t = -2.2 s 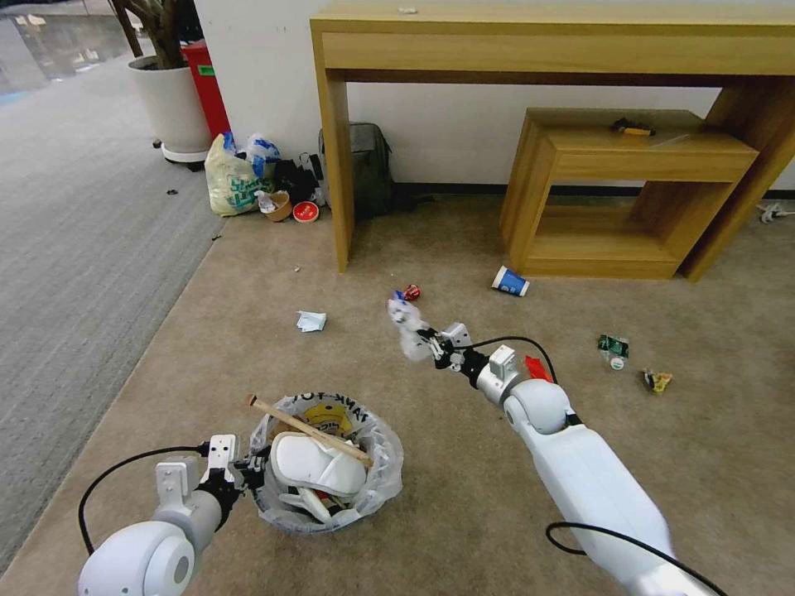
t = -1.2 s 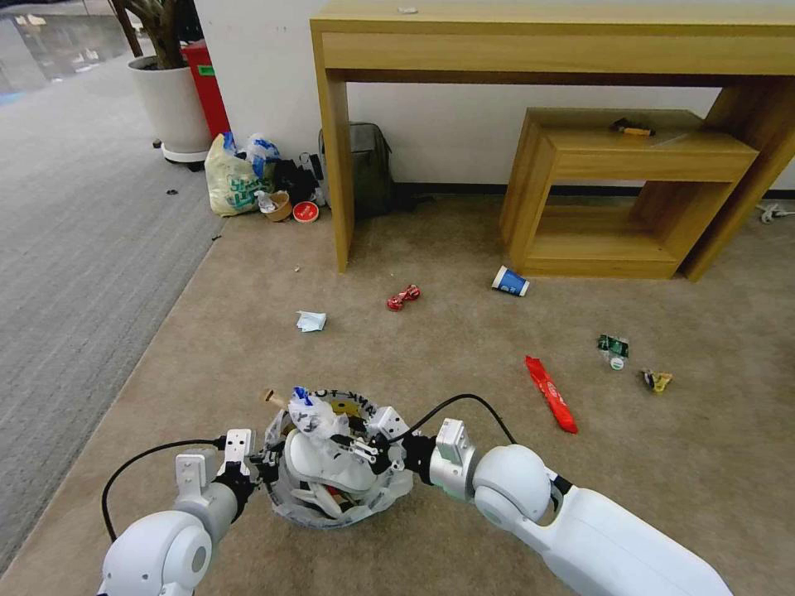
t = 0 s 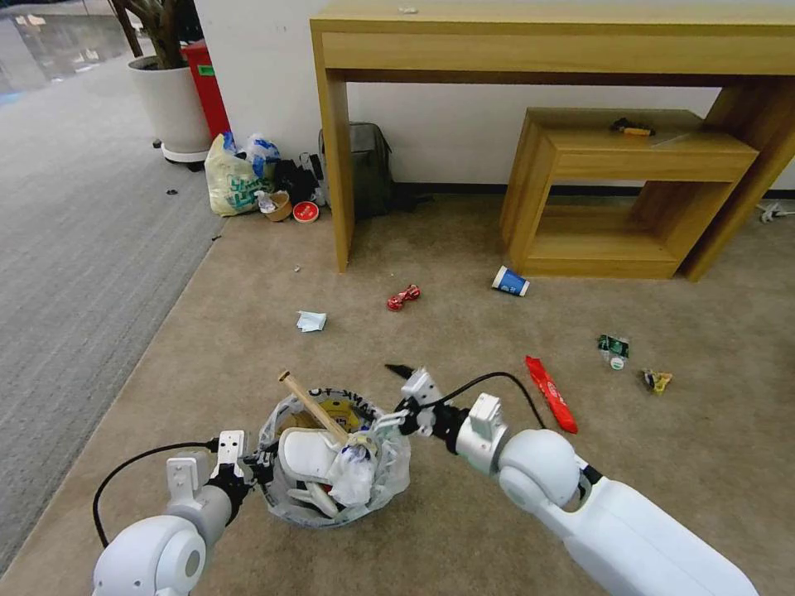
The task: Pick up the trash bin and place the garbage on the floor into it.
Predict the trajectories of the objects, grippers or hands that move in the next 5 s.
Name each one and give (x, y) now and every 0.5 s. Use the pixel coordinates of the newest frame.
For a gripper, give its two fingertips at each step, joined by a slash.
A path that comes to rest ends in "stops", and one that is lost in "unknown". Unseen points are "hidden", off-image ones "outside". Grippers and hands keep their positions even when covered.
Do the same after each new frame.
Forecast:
long red wrapper: (550, 394) (550, 394) (550, 394) (523, 394) (495, 394) (467, 394) (454, 394) (455, 407) (457, 435) (461, 463) (462, 473)
yellow snack wrapper: (656, 381) (656, 381) (656, 381) (629, 381) (602, 380) (574, 379) (562, 379) hidden hidden hidden (588, 453)
crushed plastic bottle with green label: (614, 350) (614, 350) (614, 350) (589, 349) (564, 348) (538, 348) (526, 349) (528, 359) (534, 381) (541, 404) (544, 411)
robot's right gripper: (384, 370)/(348, 412) (468, 333)/(426, 359) (524, 353)/(478, 371) (540, 354)/(493, 370) (544, 358)/(496, 373) (550, 363)/(501, 376) (552, 362)/(503, 374) (552, 363)/(502, 374) (547, 364)/(498, 375) (541, 374)/(493, 386) (525, 432)/(489, 454)

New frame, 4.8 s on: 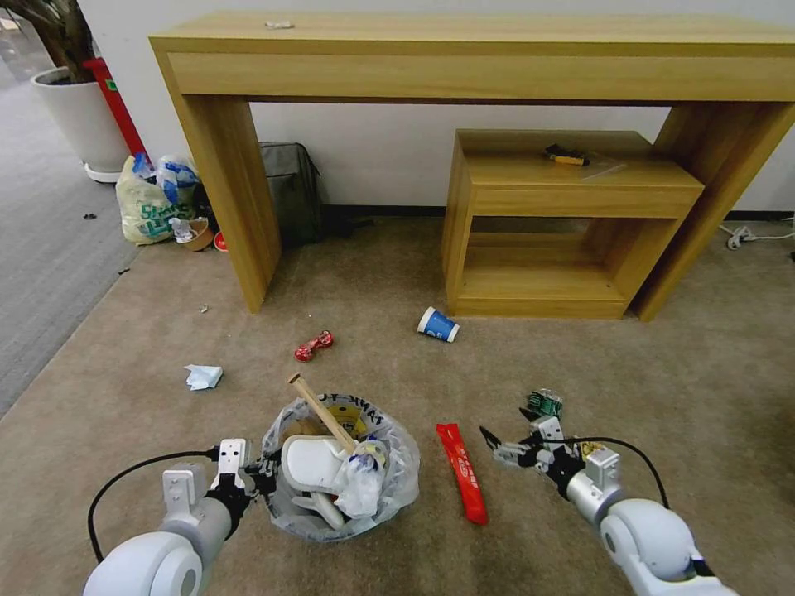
trash bin with plastic liner: (340, 468) (338, 470) (337, 470) (337, 468) (339, 468) (342, 467) (352, 467) (364, 468) stops
crumpled white plastic bag: (361, 479) (359, 482) (359, 482) (359, 480) (360, 481) (363, 481) (373, 482) (383, 484) stops
long red wrapper: (462, 473) (462, 473) (462, 473) (462, 473) (466, 459) (483, 395) (436, 387) (372, 392) (345, 415) stops
robot's left gripper: (282, 453)/(283, 453) (280, 456)/(281, 456) (278, 456)/(278, 456) (278, 454)/(278, 454) (278, 454)/(278, 454) (283, 453)/(283, 453) (303, 451)/(303, 451) (312, 446)/(312, 446) stops
robot's right gripper: (522, 409)/(482, 427) (510, 456)/(480, 483) (493, 457)/(464, 481) (470, 471)/(456, 480) (467, 469)/(467, 469) (494, 403)/(494, 403) (438, 340)/(438, 340) (361, 392)/(361, 392) (354, 420)/(354, 420) (364, 423)/(359, 431) (376, 402)/(353, 435)

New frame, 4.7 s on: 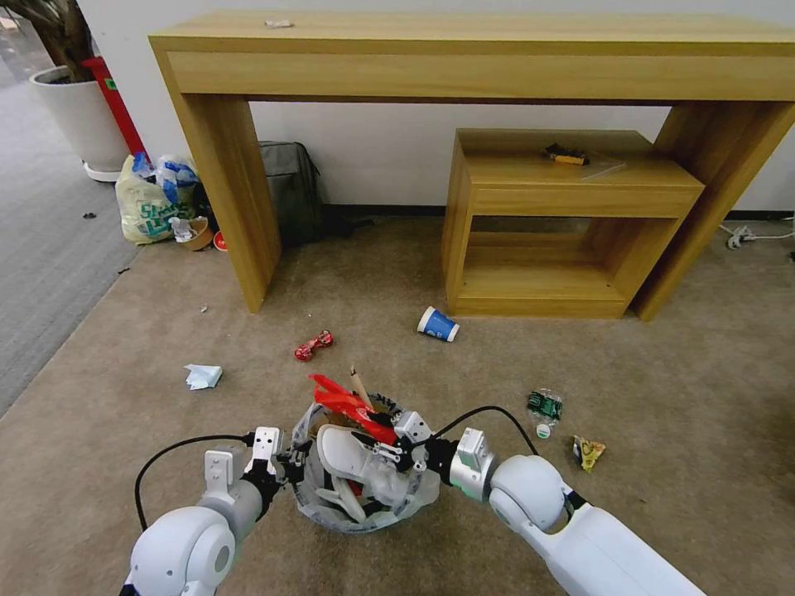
crumpled white plastic bag: (386, 476) (383, 479) (380, 478) (378, 478) (376, 478) (375, 479) (377, 481) stops
long red wrapper: (353, 410) (351, 420) (346, 426) (346, 428) (347, 429) (348, 430) (349, 431) (351, 433) stops
yellow snack wrapper: (588, 453) (588, 453) (588, 453) hidden hidden hidden (554, 453) (537, 453) (537, 453) (530, 449) (521, 445)
crushed plastic bottle with green label: (544, 411) (544, 411) (544, 411) (542, 411) (540, 411) (534, 411) (513, 411) (498, 412) stops
robot's right gripper: (368, 417)/(356, 434) (382, 395)/(351, 436) (383, 387)/(348, 428) (451, 343)/(409, 372) (511, 354)/(466, 374) (522, 362)/(477, 380) (543, 370)/(497, 385) (581, 416)/(537, 424) (576, 446)/(539, 456) (553, 447)/(519, 455) (528, 447)/(513, 450)

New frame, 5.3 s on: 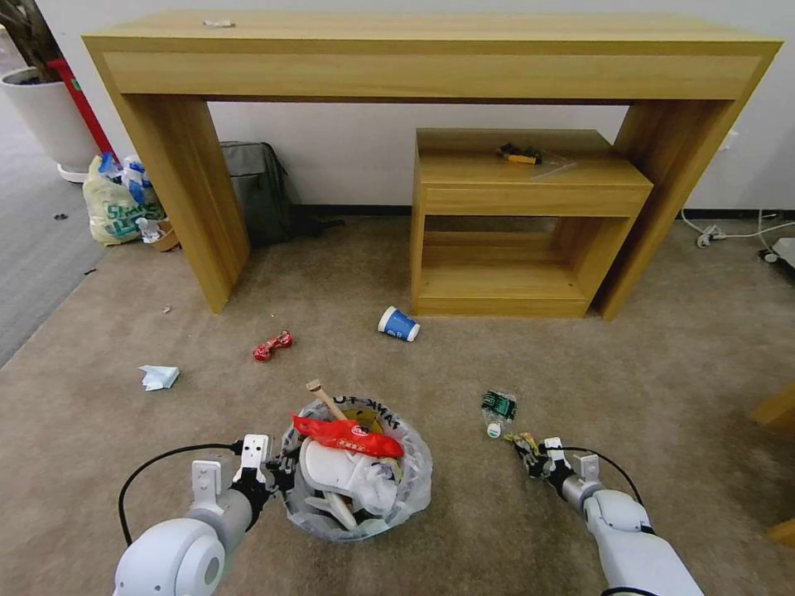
trash bin with plastic liner: (356, 469) (356, 464) (356, 458) (357, 434) (358, 423) (357, 421) (349, 421) (339, 424) (341, 427) (342, 431) (344, 435)
crumpled white plastic bag: (374, 486) (373, 481) (373, 476) (372, 452) (371, 440) (370, 439) (363, 440) (353, 444) (355, 448) (357, 452) (360, 458)
long red wrapper: (348, 437) (349, 433) (350, 428) (350, 405) (350, 393) (349, 391) (341, 394) (328, 397) (331, 399) (333, 402) (335, 407)
yellow snack wrapper: (522, 446) (517, 393) (513, 340) (419, 370) (378, 389) (373, 403) (371, 419) (361, 420) (363, 423) (365, 426) (367, 430)
crushed plastic bottle with green label: (498, 412) (498, 412) (498, 412) (498, 412) (498, 412) (498, 412) hidden (499, 417) (503, 438) (507, 456) (507, 457)
robot's left gripper: (300, 451)/(300, 451) (296, 448)/(297, 448) (303, 440)/(303, 440) (308, 418)/(308, 418) (307, 404)/(307, 404) (305, 403)/(305, 403) (298, 406)/(298, 406) (284, 411)/(285, 411) (287, 415)/(287, 415) (288, 416)/(288, 416) (291, 422)/(291, 422)
robot's right gripper: (524, 448)/(519, 449) (541, 419)/(541, 419) (501, 343)/(500, 343) (401, 379)/(401, 379) (375, 393)/(370, 397) (386, 383)/(360, 406) (444, 339)/(402, 360) (515, 335)/(468, 344) (528, 346)/(480, 353) (538, 369)/(493, 382) (565, 426)/(531, 446)

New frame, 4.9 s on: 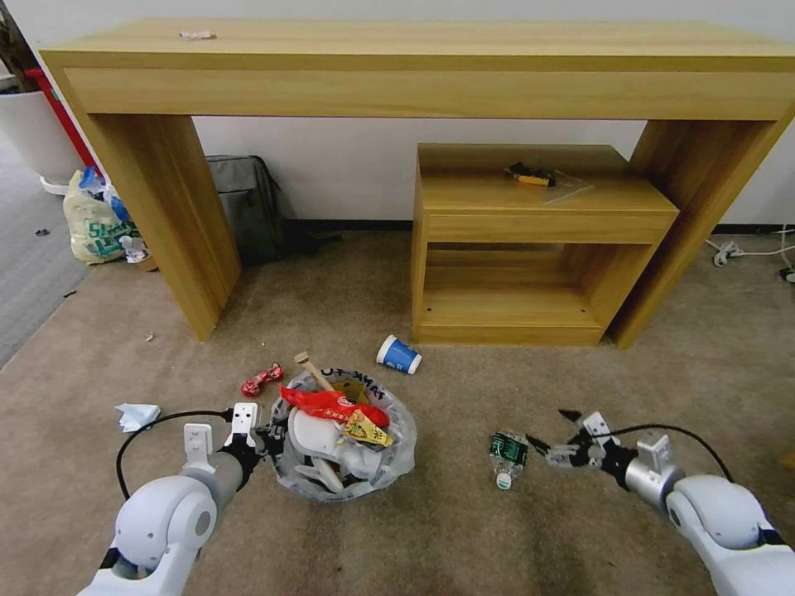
trash bin with plastic liner: (343, 435) (347, 438) (349, 439) (350, 440) (350, 441) (350, 441) (350, 441) (351, 441) (351, 440) (354, 438) (359, 436)
long red wrapper: (334, 406) (338, 409) (340, 411) (341, 411) (342, 412) (342, 412) (342, 412) (343, 412) (342, 411) (345, 410) (350, 408)
crushed plastic bottle with green label: (507, 457) (507, 457) (507, 457) (506, 457) (502, 456) (494, 453) (485, 449) (498, 429) (511, 385) (459, 371) (391, 366)
robot's left gripper: (289, 421)/(290, 421) (293, 424)/(293, 424) (296, 424)/(296, 424) (296, 425)/(296, 425) (296, 425)/(297, 425) (297, 425)/(297, 425) (296, 425)/(296, 425) (297, 425)/(297, 425) (296, 424)/(297, 424) (300, 424)/(300, 424) (306, 419)/(306, 419)
robot's right gripper: (562, 414)/(529, 439) (561, 455)/(525, 457) (544, 458)/(510, 456) (527, 450)/(493, 446) (521, 448)/(491, 444) (509, 448)/(491, 447) (502, 450)/(497, 450) (521, 423)/(521, 423) (534, 382)/(534, 382) (498, 307)/(498, 307) (430, 333)/(430, 333)

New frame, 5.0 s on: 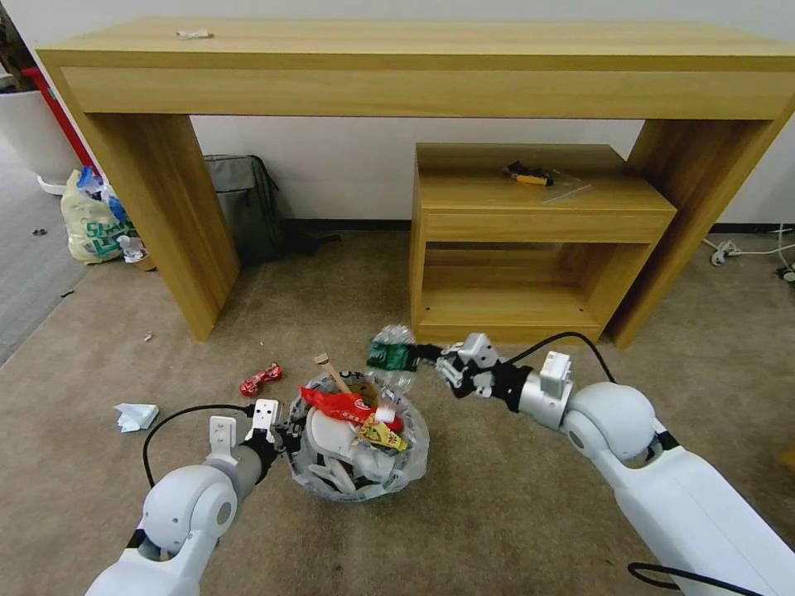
crushed plastic bottle with green label: (391, 366) (384, 383) (378, 400) (378, 397) (378, 394) (376, 394) (373, 396) stops
robot's left gripper: (306, 419)/(306, 419) (308, 423)/(308, 423) (313, 422)/(313, 422) (312, 421)/(312, 421) (310, 421)/(311, 421) (303, 425)/(303, 425) (294, 427)/(294, 427) stops
robot's right gripper: (430, 333)/(430, 333) (396, 373)/(396, 374) (391, 377)/(386, 391) (401, 359)/(384, 400) (423, 336)/(396, 383) (476, 311)/(435, 336) (516, 318)/(468, 333) (511, 320)/(463, 336) (502, 319)/(455, 336) (495, 322)/(448, 340) (493, 323)/(446, 340)

